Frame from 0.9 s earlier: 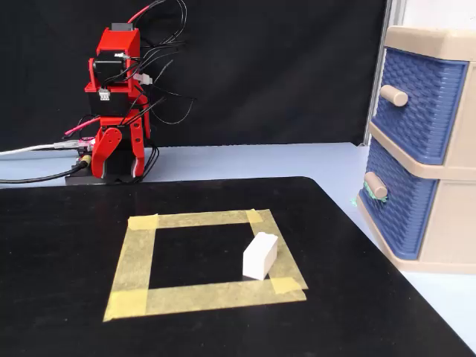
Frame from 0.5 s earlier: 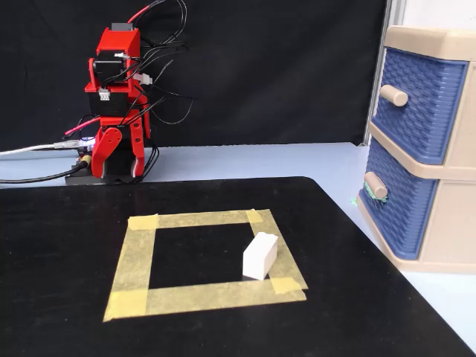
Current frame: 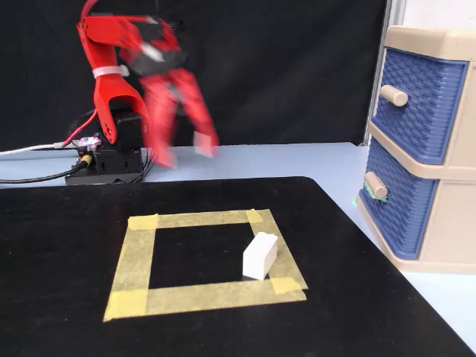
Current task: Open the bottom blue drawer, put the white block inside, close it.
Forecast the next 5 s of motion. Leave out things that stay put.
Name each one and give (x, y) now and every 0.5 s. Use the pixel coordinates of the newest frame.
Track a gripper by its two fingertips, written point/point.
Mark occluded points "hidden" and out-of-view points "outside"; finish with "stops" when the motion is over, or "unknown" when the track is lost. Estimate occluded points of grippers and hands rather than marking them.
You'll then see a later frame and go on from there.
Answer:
blue drawer with green-marked handle: (457, 195) (457, 195) (457, 195) (444, 194) (381, 190) (356, 189) stops
white block: (260, 256) (260, 256) (260, 256) (260, 256) (260, 256) (260, 256) (260, 256) (259, 255) (243, 183) hidden hidden
red robot gripper: (167, 165)/(209, 154) (240, 182)/(271, 162) (313, 200)/(334, 170) (358, 211)/(371, 177) (295, 198)/(308, 174) (254, 195)/(281, 175) (239, 226)/(280, 219) (233, 250)/(277, 251) (222, 194)/(264, 192) (218, 154)/(260, 150) (222, 158)/(266, 156)

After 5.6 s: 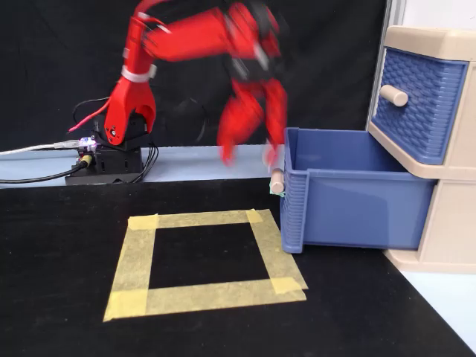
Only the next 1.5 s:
blue drawer with green-marked handle: (358, 189) (440, 194) (457, 195) (457, 195)
red robot gripper: (227, 163)/(273, 163) (305, 184)/(349, 173) (223, 165)/(268, 157) (102, 147)/(147, 147)

